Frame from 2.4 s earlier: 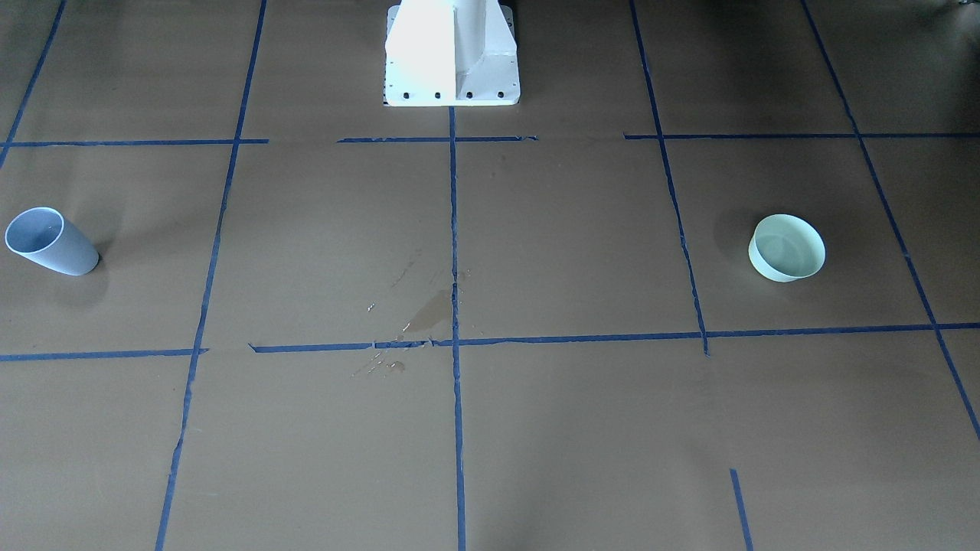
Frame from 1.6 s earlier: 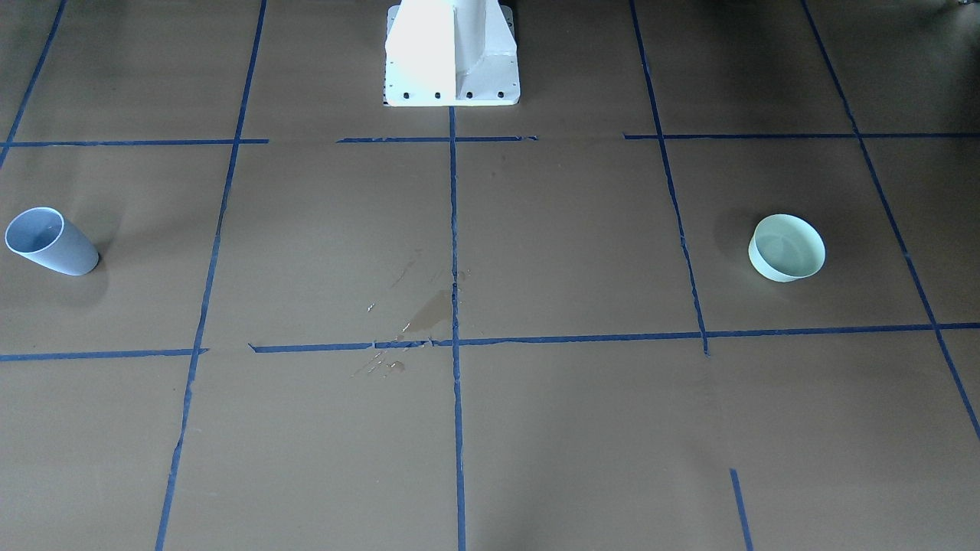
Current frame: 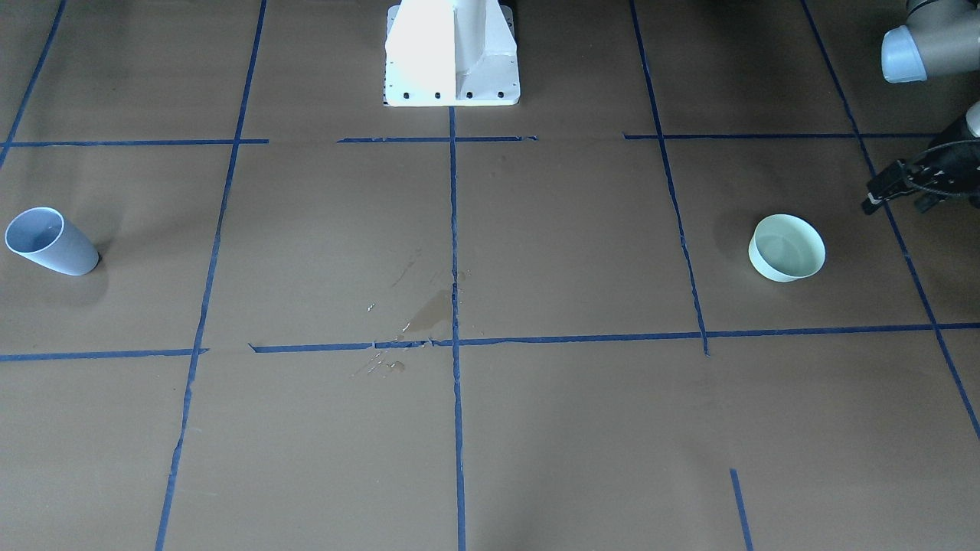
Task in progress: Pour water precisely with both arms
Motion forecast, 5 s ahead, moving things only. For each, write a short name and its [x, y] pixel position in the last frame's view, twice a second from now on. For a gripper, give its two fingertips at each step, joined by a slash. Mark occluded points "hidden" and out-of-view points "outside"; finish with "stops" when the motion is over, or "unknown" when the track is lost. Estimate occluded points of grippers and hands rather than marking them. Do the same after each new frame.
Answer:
pale green bowl: [787, 248] [787, 248] [787, 248] [785, 248] [775, 252] [718, 257] [618, 259] [517, 260] [453, 263] stops
robot's left gripper: [918, 209]/[868, 210] [883, 238]/[836, 242] [852, 252]/[806, 255] [833, 252]/[795, 254] [807, 254]/[805, 254] [763, 267]/[762, 267] [624, 273]/[623, 273] [515, 257]/[513, 257] [485, 263]/[484, 263] [497, 266]/[478, 267] [541, 259]/[487, 262]

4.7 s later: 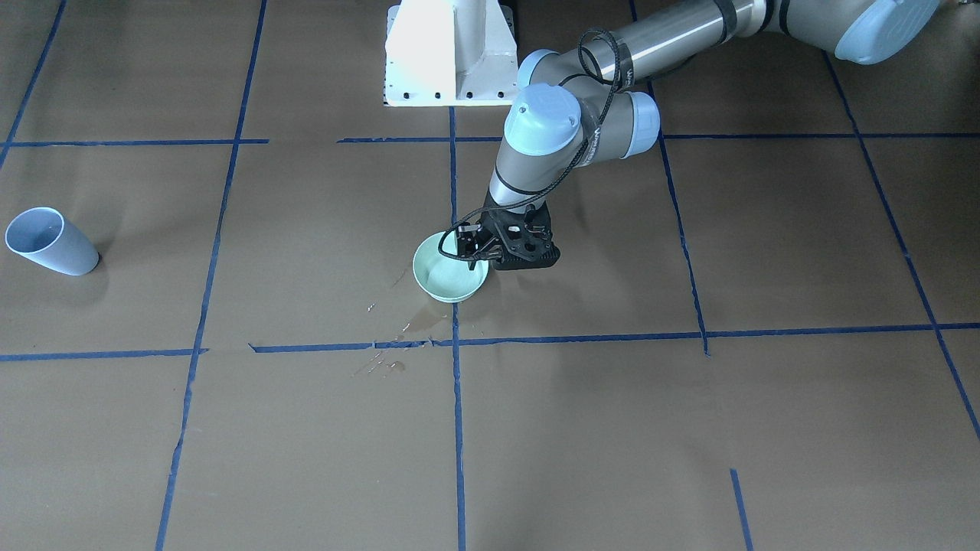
robot's left gripper: [508, 265]/[473, 267] [582, 252]/[527, 253] [759, 249]/[697, 242] outside/[929, 214] outside outside stops
robot's right gripper: outside outside outside outside outside [17, 180]/outside [39, 184]/outside [68, 191]/[5, 186] [74, 194]/[12, 186] [83, 203]/[24, 195] [97, 225]/[40, 217]

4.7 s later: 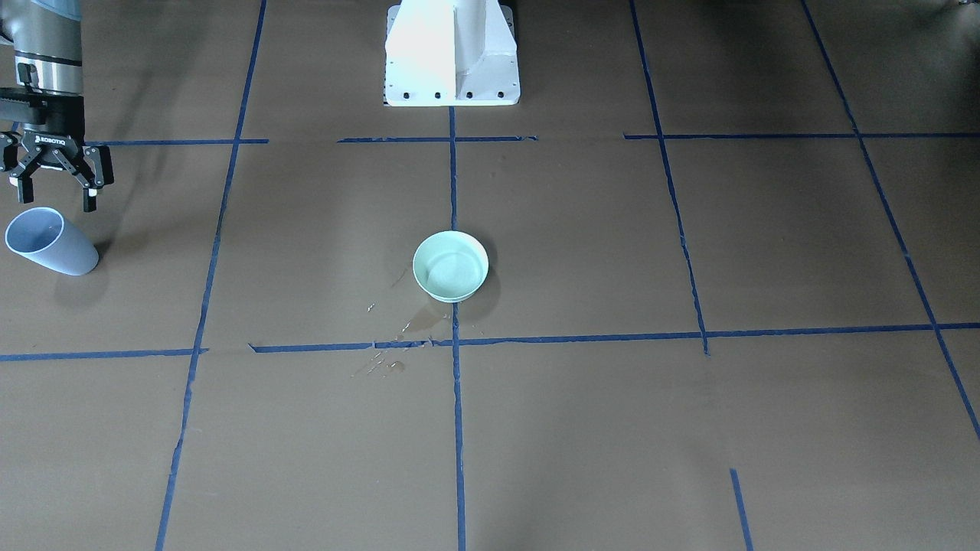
light blue cup: [52, 242] [52, 242] [52, 242] [51, 242] [50, 243] [49, 243] [45, 248] [42, 250] [60, 248] [110, 245] [172, 245]
robot's right gripper: [89, 210]/[30, 202] [98, 230]/[41, 222] [98, 238]/[41, 230] [95, 242]/[37, 233] [94, 247]/[35, 238] [89, 258]/[30, 247] [77, 265]/[17, 253] [76, 275]/[25, 264] [83, 270]/[27, 260] [125, 264]/[65, 256] [202, 269]/[143, 264]

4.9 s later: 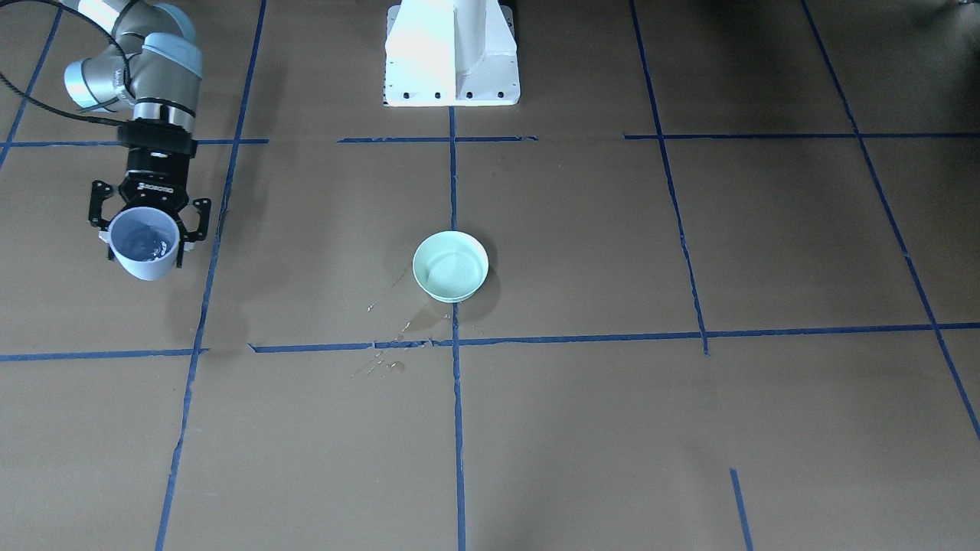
light blue cup: [145, 243] [238, 249] [331, 255] [345, 262] [355, 248] [363, 239] [369, 241] [376, 242] [388, 237] [399, 233] [356, 235]
robot's right gripper: [176, 268]/[117, 262] [282, 272]/[227, 267] [354, 278]/[303, 274] [360, 288]/[315, 283] [367, 269]/[330, 259] [371, 262]/[342, 248] [380, 264]/[357, 249] [381, 265]/[358, 251] [391, 262]/[363, 248] [412, 258]/[372, 250] [397, 261]/[345, 260]

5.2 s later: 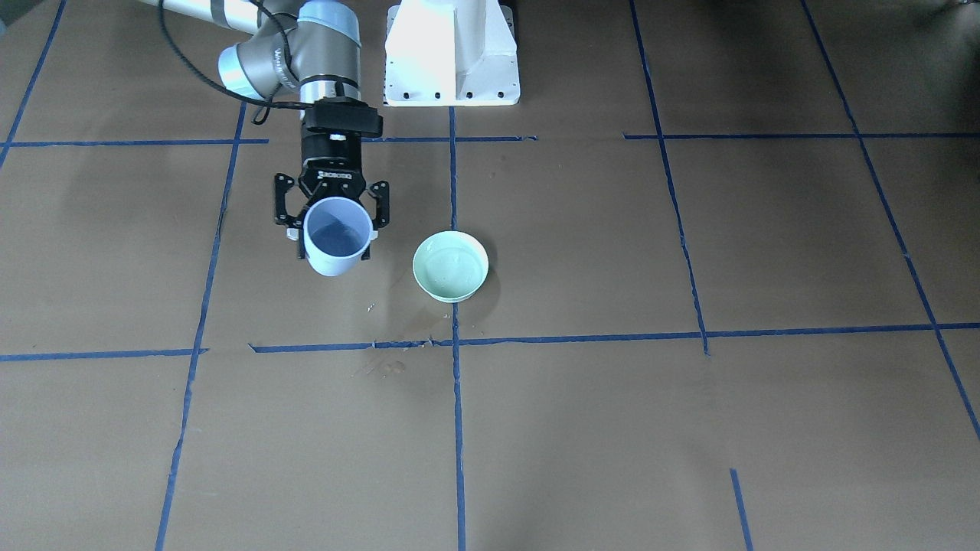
light blue cup: [337, 236] [216, 236] [121, 237] [73, 243] [29, 249] [43, 242] [67, 235] [75, 239] [80, 242] stops
robot's right gripper: [365, 261]/[310, 261] [263, 260]/[202, 263] [166, 257]/[106, 262] [99, 266]/[42, 269] [61, 270]/[4, 270] [81, 261]/[27, 262] [104, 252]/[51, 254] [105, 252]/[54, 254] [116, 261]/[65, 262] [120, 259]/[64, 261] [124, 251]/[63, 254]

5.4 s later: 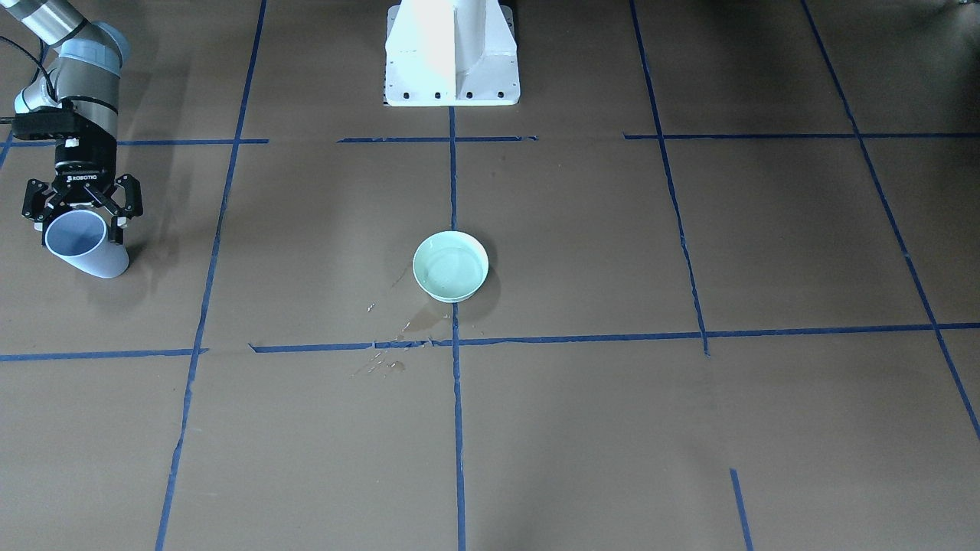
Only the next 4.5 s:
robot's left gripper: outside outside outside outside outside outside outside outside/[921, 185] [832, 228]/[769, 219] [664, 223]/[605, 223]
robot's right gripper: [117, 244]/[54, 248] [111, 238]/[47, 243] [101, 222]/[36, 229] [85, 233]/[19, 243] [23, 281]/outside outside outside outside outside outside

